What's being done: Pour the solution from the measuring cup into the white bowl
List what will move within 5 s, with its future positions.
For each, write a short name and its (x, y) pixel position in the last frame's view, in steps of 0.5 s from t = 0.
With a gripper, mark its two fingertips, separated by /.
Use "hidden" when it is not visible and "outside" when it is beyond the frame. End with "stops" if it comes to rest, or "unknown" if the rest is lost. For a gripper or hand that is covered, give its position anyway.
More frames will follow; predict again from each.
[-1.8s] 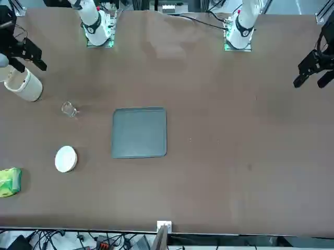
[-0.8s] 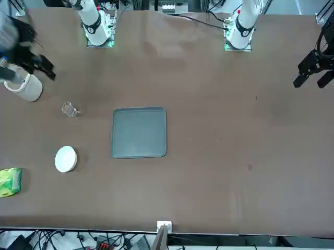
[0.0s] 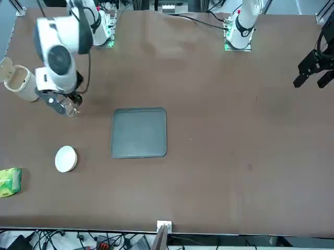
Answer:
clear measuring cup: (69, 109) (69, 109) (69, 109) (69, 109) (69, 109) (69, 109) (69, 109) (69, 110) (67, 115) (64, 122) (59, 130)
left gripper: (79, 103)/(62, 96) (83, 117)/(72, 103) (78, 120)/(73, 104) (73, 119)/(72, 103) (70, 118)/(72, 103) (68, 117)/(72, 104) (67, 115)/(72, 105) (67, 116)/(71, 106) (66, 120)/(69, 110) (64, 128)/(66, 117) (61, 136)/(61, 125)

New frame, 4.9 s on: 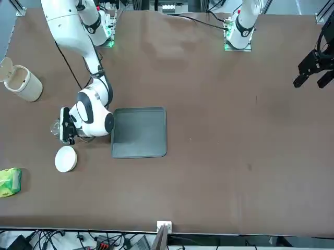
clear measuring cup: (58, 128) (60, 136) (61, 144) (63, 149) (63, 149) hidden hidden hidden (67, 144) (66, 148) (66, 153)
left gripper: (60, 134)/(61, 123) (62, 142)/(61, 131) (64, 150)/(61, 139) (66, 153)/(61, 144) (68, 153)/(60, 144) (70, 152)/(60, 144) (72, 149)/(61, 142) (72, 147)/(62, 140) (69, 150)/(62, 140) (68, 156)/(64, 144) (67, 162)/(66, 147)

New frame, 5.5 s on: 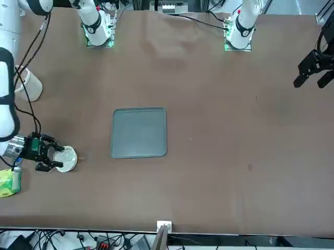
clear measuring cup: (62, 156) (58, 156) (55, 153) (52, 151) (51, 150) hidden hidden (69, 111) (73, 110) stops
left gripper: (62, 165)/(63, 149) (58, 166)/(62, 150) (56, 164)/(57, 148) (54, 161)/(52, 146) (54, 153)/(51, 139) (56, 140)/(55, 128) (61, 128)/(61, 117) (67, 117)/(71, 106) (70, 116)/(75, 104) (71, 117)/(77, 103) (75, 119)/(79, 103)

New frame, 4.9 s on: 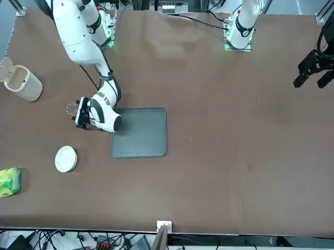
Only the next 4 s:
left gripper: (73, 118)/(78, 102) (80, 122)/(81, 105) (81, 125)/(69, 111) (54, 121)/(36, 111) (37, 115)/(15, 107) (30, 98)/(7, 92) (31, 74)/(9, 69) (38, 62)/(16, 59) (40, 60)/(19, 57)

